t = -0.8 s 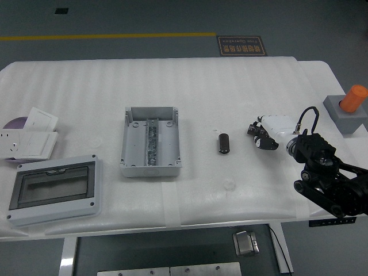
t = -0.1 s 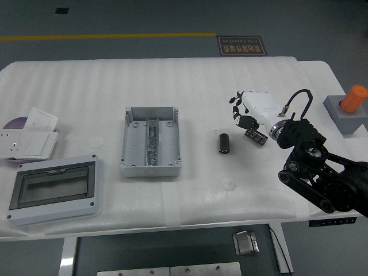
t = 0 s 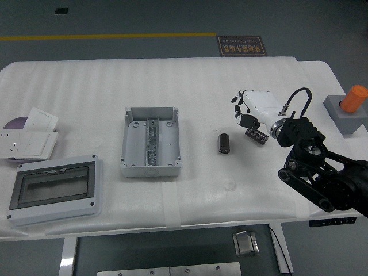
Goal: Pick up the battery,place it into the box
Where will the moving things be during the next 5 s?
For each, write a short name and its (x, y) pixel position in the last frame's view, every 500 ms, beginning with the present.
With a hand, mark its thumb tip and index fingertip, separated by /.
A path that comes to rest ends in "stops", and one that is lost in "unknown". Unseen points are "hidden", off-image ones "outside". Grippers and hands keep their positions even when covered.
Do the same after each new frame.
dark cylindrical battery: (256, 136) (256, 135) (256, 135) (256, 135) (256, 135) (252, 134) (218, 123) (171, 128) (157, 151) (167, 147) (167, 147)
white five-fingered robot hand: (237, 106)/(233, 101) (248, 117)/(251, 99) (241, 138)/(255, 108) (239, 143)/(256, 114) (248, 141)/(257, 124) (249, 139)/(255, 127) (215, 129)/(219, 116) (169, 134)/(172, 119) (154, 149)/(149, 125) (187, 148)/(192, 116) (219, 158)/(225, 129)

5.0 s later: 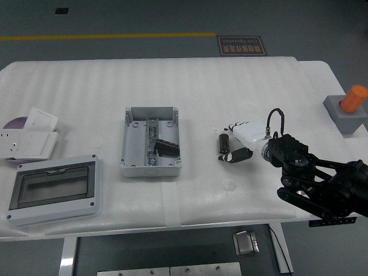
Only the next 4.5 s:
dark cylindrical battery: (224, 143) (224, 143) (221, 141) (193, 130) (166, 130) (163, 146) (165, 152) stops
white five-fingered robot hand: (219, 158)/(225, 129) (220, 155)/(225, 130) (218, 151)/(223, 130) (190, 140)/(195, 119) (163, 142)/(167, 119) (164, 148)/(165, 120) (215, 126)/(222, 99) (263, 107)/(278, 85) (278, 105)/(294, 86) (280, 106)/(297, 88)

